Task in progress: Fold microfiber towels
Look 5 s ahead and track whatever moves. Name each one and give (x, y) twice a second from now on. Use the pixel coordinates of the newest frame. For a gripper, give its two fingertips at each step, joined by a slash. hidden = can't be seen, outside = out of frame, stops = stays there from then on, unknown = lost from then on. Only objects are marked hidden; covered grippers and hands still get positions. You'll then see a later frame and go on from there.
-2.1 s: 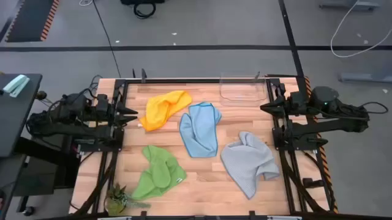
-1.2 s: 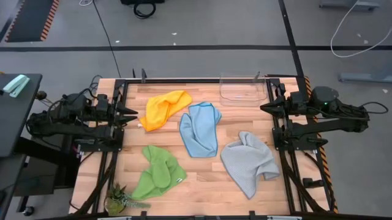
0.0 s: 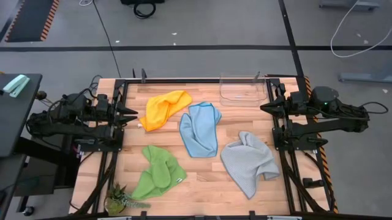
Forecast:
robot's left gripper: (140, 113)/(139, 117) (140, 113)/(139, 118) (139, 112)/(139, 117) (138, 111)/(137, 115) (137, 110)/(135, 112) (137, 110)/(135, 112) (137, 110)/(136, 113) (149, 109)/(149, 111) (162, 114)/(162, 116) (177, 114)/(178, 115) (186, 119)/(187, 120)
robot's right gripper: (259, 108)/(258, 107) (259, 108)/(258, 107) (259, 108)/(258, 107) (259, 107)/(259, 106) (258, 104)/(258, 103) (253, 106)/(252, 105) (248, 104)/(248, 104) (238, 106)/(239, 107) (243, 116)/(243, 116) (251, 126)/(252, 125) (241, 128)/(243, 126)

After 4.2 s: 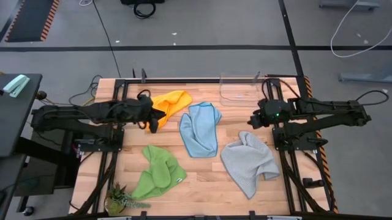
robot's left gripper: (166, 113)/(167, 114) (183, 117)/(184, 118) (186, 116)/(187, 117) (186, 115)/(187, 116) (186, 116)/(187, 117) (186, 116)/(187, 117) (188, 116)/(189, 117) stops
robot's right gripper: (248, 123)/(248, 123) (251, 130)/(252, 129) (228, 122)/(231, 121) (212, 111)/(214, 110) (213, 107)/(215, 106) (212, 105)/(214, 104) (219, 106)/(222, 105) (224, 112)/(226, 110) (250, 117)/(250, 117) (260, 121)/(260, 121) (260, 111)/(260, 111)

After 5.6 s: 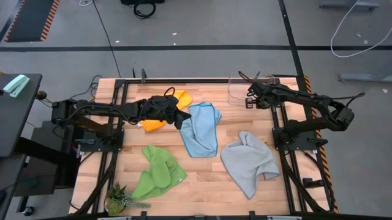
robot's left gripper: (191, 116)/(191, 116) (190, 114)/(191, 114) (184, 116)/(185, 116) stops
robot's right gripper: (259, 106)/(259, 106) (224, 101)/(225, 101) (210, 105)/(214, 103) (212, 107)/(216, 104) (210, 107)/(214, 104) (210, 107)/(213, 106) (211, 106)/(211, 106) (209, 106)/(209, 106) (238, 117)/(238, 117) (255, 115)/(255, 115) (257, 105)/(257, 105)

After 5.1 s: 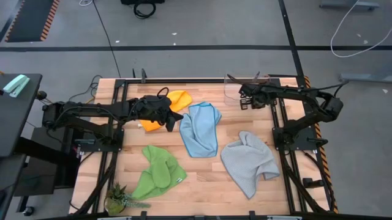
robot's left gripper: (183, 117)/(183, 118) (172, 124)/(173, 125) (174, 117)/(176, 117) (172, 116)/(173, 117) (167, 116)/(168, 117) (167, 116)/(169, 117) (168, 115)/(170, 116) (169, 115)/(170, 116) (170, 114)/(171, 115) (174, 107)/(176, 108) (188, 110)/(188, 112)
robot's right gripper: (256, 106)/(256, 106) (229, 118)/(230, 118) (214, 105)/(216, 104) (210, 100)/(212, 98) (210, 106)/(213, 103) (210, 106)/(213, 103) (209, 106)/(211, 105) (210, 104)/(211, 104) (206, 103)/(206, 103) (204, 104)/(204, 104) (205, 117)/(205, 117)

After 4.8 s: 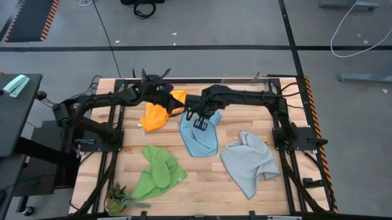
blue microfiber towel: (200, 131) (200, 133) (200, 133) (200, 133) (200, 133) (200, 133) (200, 133) (201, 132) (200, 129) (199, 121) (197, 103)
robot's left gripper: (184, 106)/(185, 107) (200, 110)/(200, 113) (208, 110)/(207, 114) (209, 108)/(207, 112) (212, 102)/(211, 106) (212, 105)/(211, 109) (211, 108)/(210, 109) (204, 109)/(204, 109) (199, 101)/(199, 101) (188, 96)/(188, 96) (181, 78)/(181, 78)
robot's right gripper: (204, 113)/(204, 113) (208, 118)/(208, 118) (211, 121)/(211, 121) (213, 123)/(213, 123) (213, 128)/(213, 128) (213, 129)/(213, 129) (213, 129)/(213, 129) (215, 123)/(215, 123) (218, 117)/(218, 117) (226, 100)/(226, 100) (232, 84)/(232, 84)

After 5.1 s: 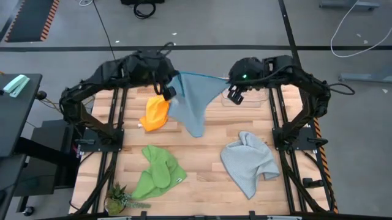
blue microfiber towel: (196, 99) (206, 90) (207, 89) (206, 99) (204, 116) (203, 130) (203, 136) (203, 138) (202, 139) (201, 143) (201, 144)
robot's left gripper: (179, 72)/(179, 72) (187, 75)/(187, 75) (183, 62)/(183, 62) (180, 84)/(180, 84) (179, 111)/(179, 111) (179, 143)/(179, 143) (178, 156)/(178, 156) (177, 161)/(177, 161) (180, 164)/(180, 164) stops
robot's right gripper: (234, 81)/(234, 81) (241, 73)/(241, 73) (245, 64)/(245, 64) (237, 82)/(237, 82) (236, 122)/(236, 122) (235, 144)/(235, 144) (233, 154)/(233, 154) (233, 154)/(233, 153) (234, 156)/(235, 155) (231, 152)/(233, 148) (222, 122)/(224, 120)

